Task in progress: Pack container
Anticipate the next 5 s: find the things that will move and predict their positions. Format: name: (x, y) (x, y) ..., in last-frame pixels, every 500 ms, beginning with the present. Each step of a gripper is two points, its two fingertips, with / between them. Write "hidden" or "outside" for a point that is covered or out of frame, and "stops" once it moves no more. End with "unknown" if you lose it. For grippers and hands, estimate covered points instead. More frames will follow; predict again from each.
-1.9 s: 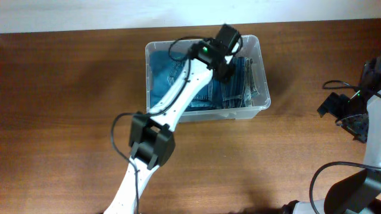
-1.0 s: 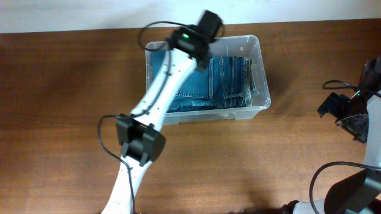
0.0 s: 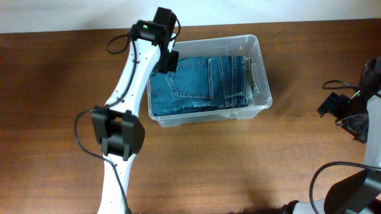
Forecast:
robot's left gripper: (164, 69)/(164, 69) (160, 76)/(160, 76) (165, 97)/(165, 97) (166, 92)/(166, 92) (166, 71)/(166, 71) (167, 79)/(167, 79) (168, 67)/(168, 67) (169, 66)/(169, 66) (170, 71)/(170, 71) (196, 62)/(196, 62) (220, 85)/(220, 85)

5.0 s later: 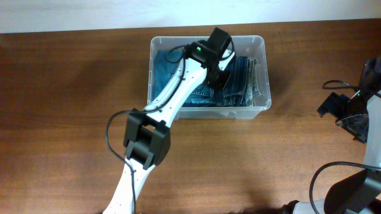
robot's left gripper: (220, 85)/(220, 85) (223, 75)/(223, 75) (232, 93)/(232, 93) (242, 105)/(242, 105) (247, 79)/(247, 79) (230, 54)/(230, 54) (230, 67)/(230, 67) (209, 49)/(227, 57) (110, 26)/(146, 32) (66, 41)/(114, 45) (75, 106)/(120, 112)

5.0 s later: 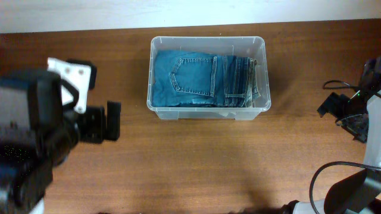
robot's left gripper: (75, 106)/(120, 112) (84, 152)/(126, 159) (102, 164)/(137, 167) (102, 163)/(137, 167) (89, 150)/(127, 151) (80, 132)/(117, 130) (77, 133)/(113, 131) (76, 131)/(112, 129) (85, 142)/(116, 135) stops

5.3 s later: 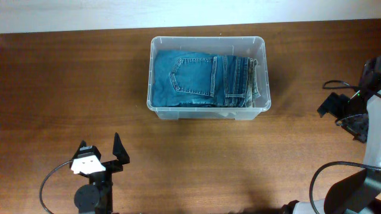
robot's right gripper: (325, 114)/(354, 133) (336, 107)/(368, 130) (332, 129)/(374, 153) (327, 165)/(371, 182) (321, 174)/(364, 186) (307, 152)/(345, 163) (286, 121)/(323, 122) (276, 119)/(311, 118) (272, 121)/(304, 120) (271, 123)/(304, 122) (268, 128)/(300, 127)

